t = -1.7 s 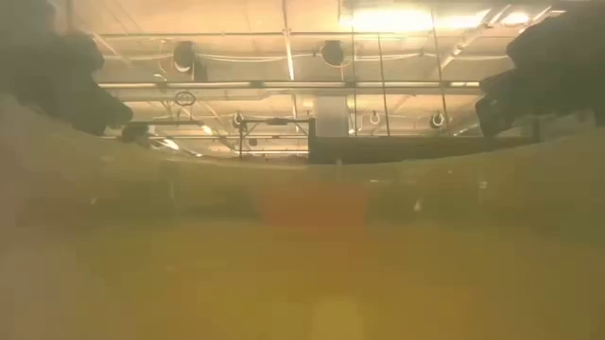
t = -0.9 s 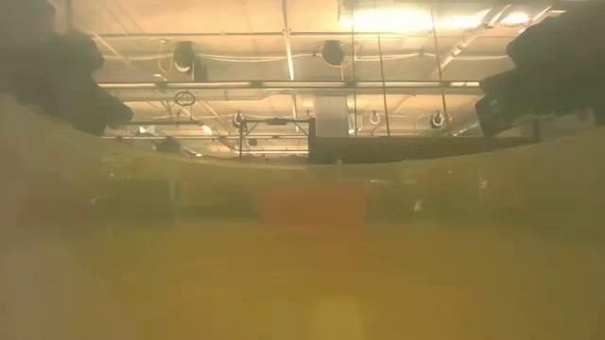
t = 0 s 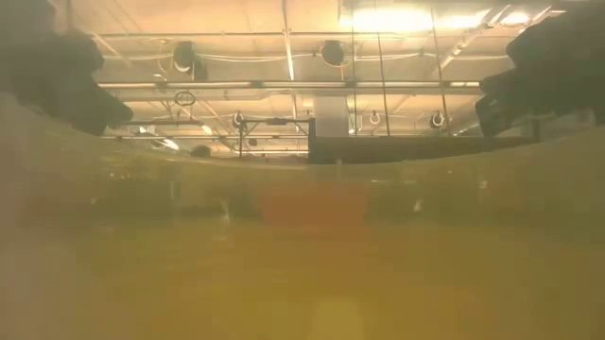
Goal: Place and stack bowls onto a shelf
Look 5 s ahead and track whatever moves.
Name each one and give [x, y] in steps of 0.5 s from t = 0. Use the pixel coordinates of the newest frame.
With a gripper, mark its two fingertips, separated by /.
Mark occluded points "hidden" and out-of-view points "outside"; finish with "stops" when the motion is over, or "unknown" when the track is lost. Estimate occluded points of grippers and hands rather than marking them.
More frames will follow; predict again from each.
robot's right gripper: [487, 84]/[487, 84] [486, 82]/[486, 82] [464, 32]/[464, 32] [470, 52]/[470, 52] [491, 69]/[491, 73] [534, 80]/[526, 91] [553, 133]/[546, 141] [544, 145]/[539, 152] [542, 164]/[537, 169] [541, 179]/[536, 184] [526, 189]/[526, 189]

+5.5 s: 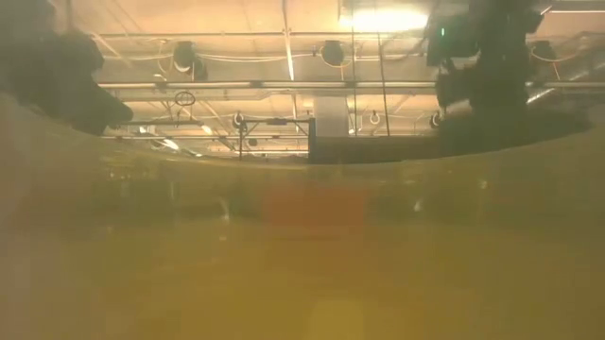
green bowl: [513, 142] [481, 119] [450, 97] [446, 113] [444, 118] [445, 118] [446, 120] [447, 122] [448, 121] [449, 117] [451, 116]
robot's right gripper: [489, 145]/[489, 145] [449, 68]/[449, 68] [456, 83]/[456, 83] [462, 108]/[462, 108] [465, 114]/[465, 114] [465, 114]/[467, 114] [468, 115]/[472, 114] [475, 115]/[479, 114] [477, 114]/[480, 113] [475, 107]/[478, 107] [476, 105]/[479, 105]

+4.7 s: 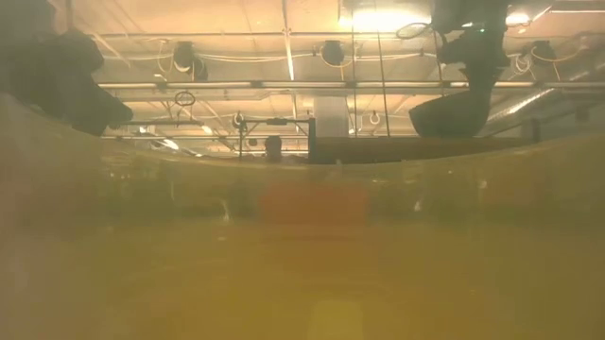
robot's left gripper: [132, 116]/[131, 114] [132, 116]/[131, 114] [132, 116]/[131, 114] [141, 93]/[139, 90] [145, 68]/[143, 65] [124, 56]/[123, 54] [105, 71]/[105, 69] [89, 106]/[84, 101] [74, 146]/[62, 143] [50, 168]/[37, 166] [64, 160]/[52, 158]
robot's right gripper: [476, 105]/[479, 105] [475, 104]/[477, 104] [474, 66]/[476, 69] [480, 36]/[483, 39] [475, 31]/[478, 34] [468, 18]/[470, 23] stops

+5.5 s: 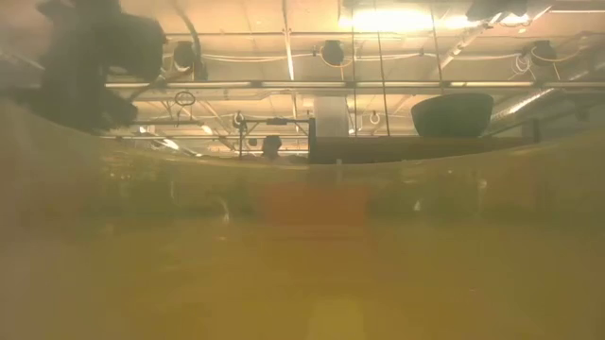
red bowl: hidden hidden hidden [183, 83] [269, 42] [340, 13] [366, 10] [363, 14] [359, 13] stops
robot's left gripper: [58, 177]/[46, 178] [47, 189]/[40, 190] [46, 184]/[45, 183] [183, 95]/[184, 95] [261, 42]/[261, 42] [331, 21]/[331, 21] [348, 22]/[348, 22] [339, 24]/[339, 24] stops
robot's right gripper: [466, 16]/[468, 21] [466, 16]/[468, 21] [466, 16]/[468, 21] [467, 16]/[468, 21] [472, 9]/[473, 14] outside outside/[441, 4] [402, 9]/[404, 11] [389, 14]/[393, 15] [382, 17]/[387, 16] [383, 21]/[388, 20]

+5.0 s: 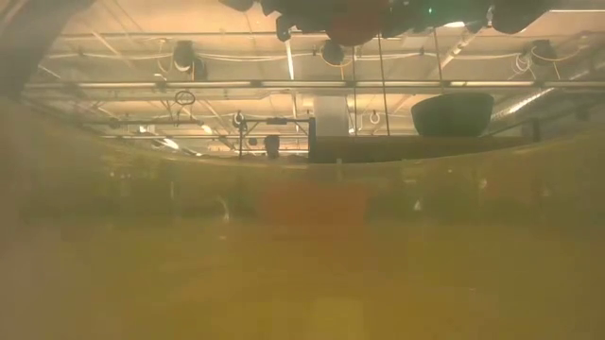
red bowl: [357, 12] [360, 9] [363, 10] [370, 16] [379, 18] [405, 20] [432, 22] [452, 28] [447, 50] [442, 72] [449, 93]
robot's left gripper: [335, 24]/[335, 24] [342, 24]/[342, 24] [344, 29]/[344, 29] [346, 34]/[350, 32] [348, 33]/[358, 30] [357, 15]/[368, 11] outside outside outside outside outside
robot's right gripper: [383, 21]/[388, 20] [389, 20]/[395, 18] [395, 22]/[397, 21] [398, 22]/[398, 22] [409, 15]/[409, 15] [438, 13]/[438, 13] [468, 6]/[468, 6] [473, 15]/[473, 15] [455, 36]/[455, 36] [460, 60]/[460, 60] [476, 89]/[476, 89]

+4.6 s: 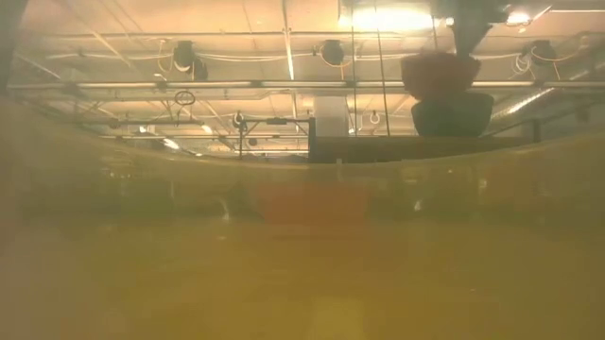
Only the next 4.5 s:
red bowl: [441, 76] [451, 97] [457, 106] [458, 107] [458, 107] [458, 108] [458, 107] [458, 104] stops
robot's left gripper: outside outside outside outside outside outside outside outside [275, 33]/[281, 32] [246, 83]/[258, 81]
robot's right gripper: [465, 66]/[465, 66] [474, 91]/[474, 91] [461, 92]/[465, 90] [453, 74]/[459, 73] [432, 80]/[438, 78] [428, 94]/[434, 90] [440, 87]/[446, 84] [434, 88]/[441, 85] [439, 19]/[447, 19] [448, 4]/[455, 5]

